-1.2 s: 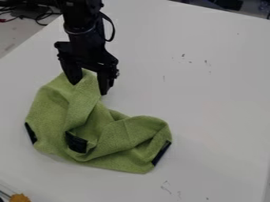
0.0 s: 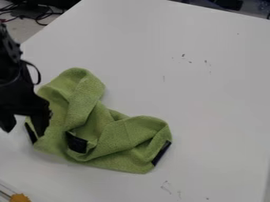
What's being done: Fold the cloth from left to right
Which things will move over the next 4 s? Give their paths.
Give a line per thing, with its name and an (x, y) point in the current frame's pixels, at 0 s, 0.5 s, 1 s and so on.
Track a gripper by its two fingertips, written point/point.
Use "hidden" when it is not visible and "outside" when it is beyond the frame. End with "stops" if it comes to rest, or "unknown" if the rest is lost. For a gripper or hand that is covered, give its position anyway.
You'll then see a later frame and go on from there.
green cloth with black tabs: (92, 127) (92, 127) (90, 128) (96, 123) (109, 108) (122, 107) (130, 106) (133, 106) (134, 105)
black robot gripper: (8, 132)/(40, 136) (19, 141)/(39, 144) (28, 132)/(35, 135) (49, 93)/(54, 95) (105, 59)/(110, 62) (137, 78)/(143, 81) (154, 90)/(166, 94) (149, 89)/(174, 98) (146, 89)/(176, 101)

